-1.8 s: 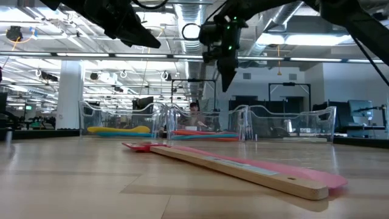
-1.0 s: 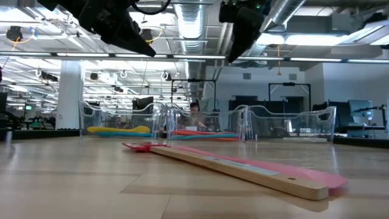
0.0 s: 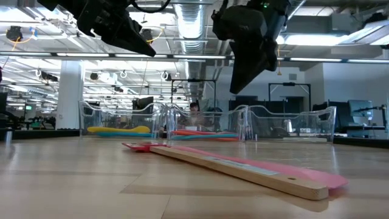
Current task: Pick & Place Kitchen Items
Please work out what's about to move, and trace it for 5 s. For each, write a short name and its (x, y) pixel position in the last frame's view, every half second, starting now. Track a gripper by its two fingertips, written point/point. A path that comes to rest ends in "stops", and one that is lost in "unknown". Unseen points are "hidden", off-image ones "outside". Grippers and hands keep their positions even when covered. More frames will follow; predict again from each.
pink silicone spatula: (267, 167) (267, 167) (267, 167) (267, 167) (267, 167) (267, 166) (266, 162) (265, 158) (256, 154) stops
red spatula with wooden handle: (231, 167) (231, 167) (231, 167) (231, 167) (231, 167) (231, 167) (233, 165) (234, 163) (231, 158) stops
robot's right gripper: (231, 93)/(231, 93) (233, 82)/(233, 82) (235, 78)/(235, 78) (215, 130)/(215, 130) (216, 153)/(216, 153) (219, 160)/(219, 160) (227, 167)/(227, 167) (238, 165)/(238, 165) (228, 153)/(228, 153) (246, 127)/(246, 127) (260, 132)/(260, 132)

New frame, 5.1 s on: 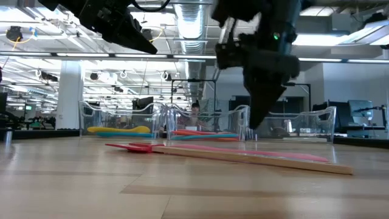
robot's left gripper: (156, 51)/(156, 51) (157, 52)/(157, 52) (158, 53)/(158, 53) (157, 54)/(157, 54) (147, 59)/(147, 59) (144, 50)/(144, 50) (143, 50)/(143, 50) (143, 50)/(143, 50) (147, 50)/(147, 50) (167, 91)/(167, 90) (171, 91)/(171, 91)
robot's right gripper: (251, 130)/(251, 130) (232, 103)/(232, 103) (213, 123)/(213, 123) (212, 128)/(212, 128) (211, 137)/(213, 138) (209, 144)/(213, 145) (212, 156)/(217, 156) (217, 153)/(217, 153) (246, 133)/(246, 133) (277, 132)/(277, 132) (306, 148)/(306, 148)

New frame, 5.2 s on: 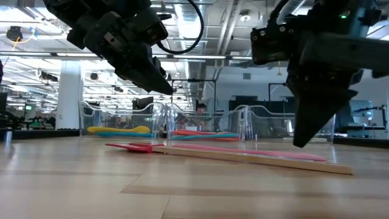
red spatula with wooden handle: (230, 157) (230, 157) (230, 157) (230, 157) (230, 157) (230, 157) (230, 157) (221, 155) (217, 154) stops
robot's left gripper: (171, 91)/(171, 91) (171, 91)/(171, 91) (170, 109)/(170, 108) (185, 113)/(178, 112) (195, 141)/(188, 140) (195, 160)/(188, 161) (189, 163)/(189, 163) (193, 149)/(193, 149) (190, 147)/(190, 147) (192, 147)/(192, 147) (193, 147)/(193, 147)
robot's right gripper: (296, 147)/(296, 147) (304, 169)/(304, 169) (303, 172)/(303, 172) (302, 172)/(302, 172) (300, 171)/(300, 171) (299, 171)/(299, 171) (298, 171)/(298, 171) (293, 154)/(293, 154) (289, 143)/(289, 143) (289, 142)/(289, 142) (294, 144)/(294, 144)

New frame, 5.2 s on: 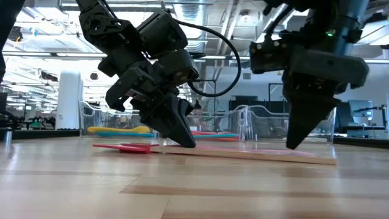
robot's left gripper: (193, 146)/(193, 146) (195, 145)/(195, 145) (200, 142)/(200, 142) (201, 141)/(201, 141) (204, 129)/(203, 129) (201, 110)/(197, 106) (194, 127)/(189, 121) (191, 137)/(185, 131) (193, 138)/(187, 134) (190, 144)/(189, 143) (180, 152)/(180, 152)
robot's right gripper: (290, 150)/(290, 150) (285, 150)/(285, 150) (286, 158)/(286, 158) (285, 162)/(285, 162) (285, 169)/(285, 169) stops

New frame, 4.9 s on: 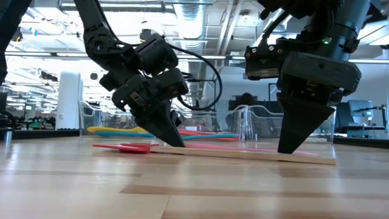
robot's left gripper: (178, 153)/(178, 153) (185, 137)/(185, 136) (187, 141)/(187, 141) (179, 146)/(179, 146) stops
robot's right gripper: (283, 169)/(283, 169) (283, 169)/(283, 169) (284, 169)/(284, 169) (277, 160)/(277, 160) (295, 131)/(295, 131) (308, 92)/(308, 92) (308, 134)/(308, 135) (304, 137)/(307, 157) (295, 140)/(297, 156) (292, 142)/(294, 156) (291, 144)/(292, 154)

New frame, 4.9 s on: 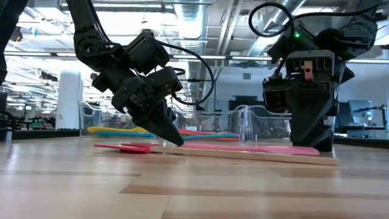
pink silicone spatula: (250, 149) (250, 148) (250, 147) (250, 149) (250, 147) (250, 144) (242, 126) (230, 97) (217, 69) (212, 72) (211, 97)
red spatula with wooden handle: (216, 154) (216, 154) (216, 154) (217, 154) (218, 154) (219, 155) (216, 154) (210, 153) (203, 151) stops
robot's left gripper: (182, 145)/(181, 145) (182, 144)/(182, 144) (182, 144)/(182, 144) (182, 148)/(182, 148) (184, 148)/(184, 148) (189, 143)/(189, 143) (201, 92)/(201, 92) (162, 101)/(162, 100) (152, 92)/(152, 92) (150, 89)/(150, 89) (150, 89)/(150, 89)
robot's right gripper: (292, 144)/(293, 156) (292, 141)/(293, 150) (295, 144)/(295, 146) (291, 152)/(294, 166) (297, 158)/(297, 162) (294, 155)/(294, 155) (290, 150)/(290, 150) (284, 125)/(284, 125) (262, 79)/(262, 79) (231, 67)/(231, 67) (230, 98)/(230, 98)

